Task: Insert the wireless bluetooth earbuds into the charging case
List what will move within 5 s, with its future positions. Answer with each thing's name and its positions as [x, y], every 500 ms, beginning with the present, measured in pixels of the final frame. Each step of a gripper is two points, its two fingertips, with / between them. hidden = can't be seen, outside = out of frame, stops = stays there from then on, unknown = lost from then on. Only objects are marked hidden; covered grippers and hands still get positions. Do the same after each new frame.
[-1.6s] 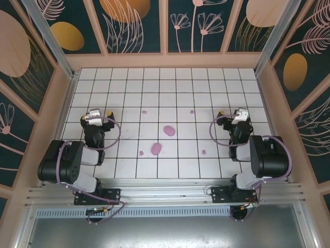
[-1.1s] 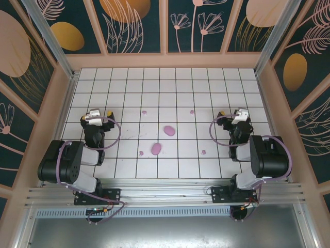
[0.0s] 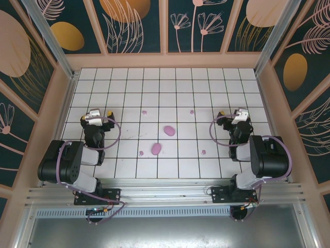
pink oval charging case: [156, 149] [156, 149] [156, 149] hidden hidden hidden hidden hidden hidden hidden [156, 138]
robot's left gripper: [89, 114]/[108, 112] [88, 114]/[106, 111] [81, 107]/[98, 98] [105, 128]/[121, 122] [125, 135]/[136, 133] [125, 138]/[136, 136] [125, 137]/[137, 136] [126, 135]/[138, 135] [125, 133]/[137, 133] [124, 134]/[137, 134] [122, 133]/[135, 133]
robot's right gripper: [223, 112]/[240, 114] [222, 112]/[239, 114] [207, 107]/[222, 111] [167, 145]/[180, 148] [146, 151]/[158, 152] [151, 151]/[162, 152] [153, 149]/[162, 149] [152, 149]/[163, 146] [152, 145]/[164, 142] [155, 142]/[162, 140] [152, 136]/[166, 137]

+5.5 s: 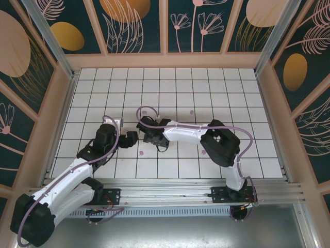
pink oval charging case: hidden hidden [163, 120] [162, 127] [162, 134] [161, 137] [160, 138] [160, 138] [158, 132] [156, 122] [154, 114]
robot's left gripper: [121, 132]/[135, 133] [120, 133]/[134, 133] [126, 123]/[138, 132] [148, 122]/[151, 140] [154, 130]/[154, 146] [158, 129]/[155, 145] [159, 131]/[156, 144] [159, 134]/[157, 142] [159, 131]/[158, 137] [153, 121]/[154, 126] [151, 113]/[153, 118]
robot's right gripper: [150, 138]/[163, 141] [155, 139]/[163, 139] [161, 130]/[167, 126] [163, 138]/[167, 131] [164, 142]/[165, 134] [163, 145]/[163, 137] [162, 145]/[162, 138] [162, 145]/[162, 138] [165, 139]/[167, 127] [175, 113]/[186, 108] [163, 112]/[169, 114]

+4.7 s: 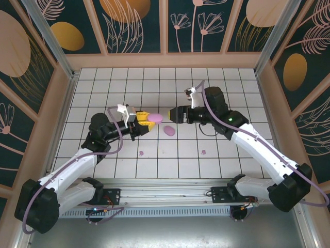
pink oval charging case: [155, 118] [153, 112] [153, 111] [155, 115] [157, 117] stops
robot's left gripper: [151, 117]/[153, 122] [150, 112]/[152, 117] [149, 111]/[151, 115] [152, 114]/[154, 118] [154, 115]/[156, 120] [154, 115]/[156, 123] [156, 117]/[157, 124] [156, 115]/[157, 124] [156, 115]/[157, 125] [156, 117]/[157, 125] [156, 118]/[157, 124]
robot's right gripper: [169, 114]/[178, 113] [161, 110]/[167, 113] [161, 109]/[167, 113] [163, 110]/[169, 114] [157, 114]/[159, 116] [156, 114]/[158, 116] [157, 115]/[158, 117] [157, 116]/[158, 118] [156, 116]/[158, 118] [156, 116]/[158, 118] [159, 113]/[164, 117]

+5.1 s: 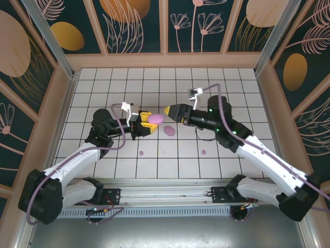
robot's left gripper: [156, 119]/[157, 124] [156, 120]/[157, 126] [156, 120]/[157, 126] [157, 121]/[157, 127] [156, 122]/[157, 128] [157, 124]/[157, 130] [157, 126]/[157, 132] [158, 125]/[157, 131] [158, 125]/[158, 130] [159, 119]/[159, 124] [159, 119]/[159, 124]
robot's right gripper: [165, 110]/[171, 112] [161, 130]/[170, 124] [160, 129]/[169, 122] [161, 126]/[169, 120] [163, 116]/[171, 112] [164, 127]/[171, 118] [158, 130]/[161, 124] [159, 125]/[165, 119] [163, 115]/[171, 110] [166, 117]/[175, 112] [162, 125]/[170, 119]

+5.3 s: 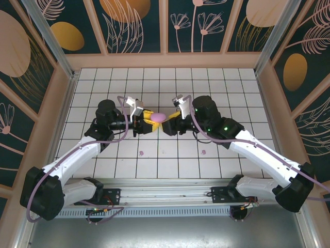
robot's right gripper: [161, 124]/[169, 118] [163, 121]/[171, 116] [165, 115]/[172, 112] [165, 116]/[173, 113] [165, 116]/[172, 113] [162, 114]/[169, 112] [162, 115]/[170, 113] [166, 116]/[175, 114] [199, 137]/[205, 140] [206, 146]/[210, 149] [204, 147]/[209, 150]

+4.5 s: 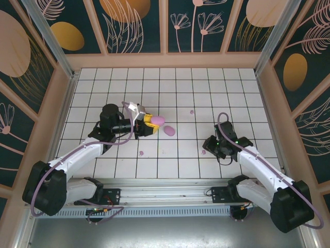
robot's right gripper: [206, 146]/[210, 149] [204, 147]/[209, 150] [203, 151]/[208, 153] [203, 152]/[206, 153] [194, 140]/[195, 140] [160, 130]/[161, 130] [162, 125]/[162, 125] [162, 122]/[162, 122] [161, 116]/[161, 116] [160, 117]/[160, 117] [159, 120]/[160, 119]

